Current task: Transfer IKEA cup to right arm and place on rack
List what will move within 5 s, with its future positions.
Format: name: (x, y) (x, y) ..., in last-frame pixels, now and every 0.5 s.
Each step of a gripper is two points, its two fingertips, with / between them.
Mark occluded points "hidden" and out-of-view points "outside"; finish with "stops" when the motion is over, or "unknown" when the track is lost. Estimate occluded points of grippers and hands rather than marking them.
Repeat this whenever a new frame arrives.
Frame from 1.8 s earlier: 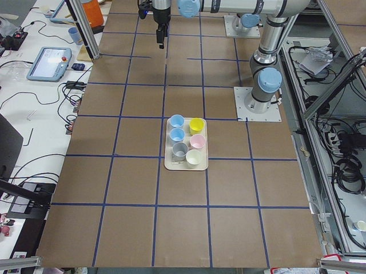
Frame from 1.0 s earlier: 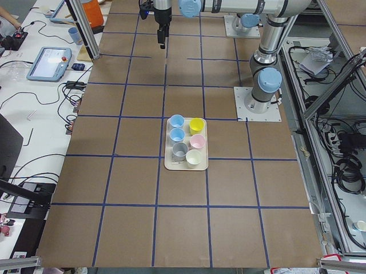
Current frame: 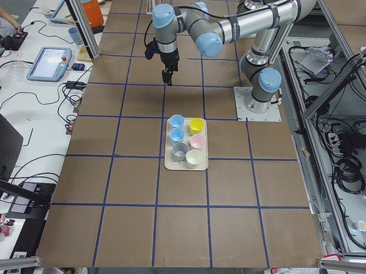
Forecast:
light blue cup: (177, 122) (177, 122) (177, 122) (177, 122) (177, 122) (177, 122) (177, 122) (177, 123) (175, 121) (166, 97) (154, 48)
robot's left gripper: (170, 88)/(176, 75) (173, 117)/(179, 103) (169, 129)/(177, 116) (170, 134)/(177, 121) (169, 135)/(176, 123) (168, 134)/(175, 121) (169, 133)/(177, 120) (171, 131)/(175, 125) (171, 127)/(172, 126) (162, 101)/(162, 100) (152, 54)/(152, 53)

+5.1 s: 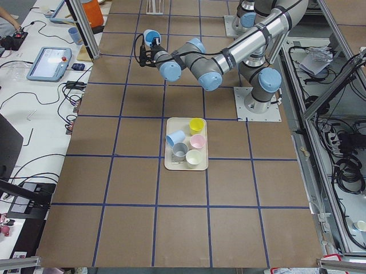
light blue cup: (152, 38) (153, 8) hidden hidden hidden hidden hidden hidden hidden (168, 1) (168, 1)
robot's left gripper: (151, 47)/(151, 46) (151, 15)/(151, 15) outside outside (170, 2)/(170, 1) (170, 1)/(170, 1) (171, 1)/(171, 0) (171, 1)/(171, 0) (171, 1)/(171, 0) (171, 8)/outside (172, 12)/outside

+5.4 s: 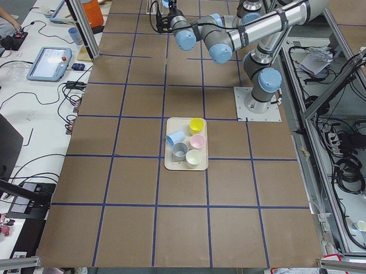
robot's left gripper: (171, 14)/outside (166, 29)/(163, 9) (167, 54)/(163, 36) (174, 57)/(173, 44) (166, 48)/(167, 37) stops
robot's right gripper: outside outside outside/(171, 1) outside outside outside outside outside stops

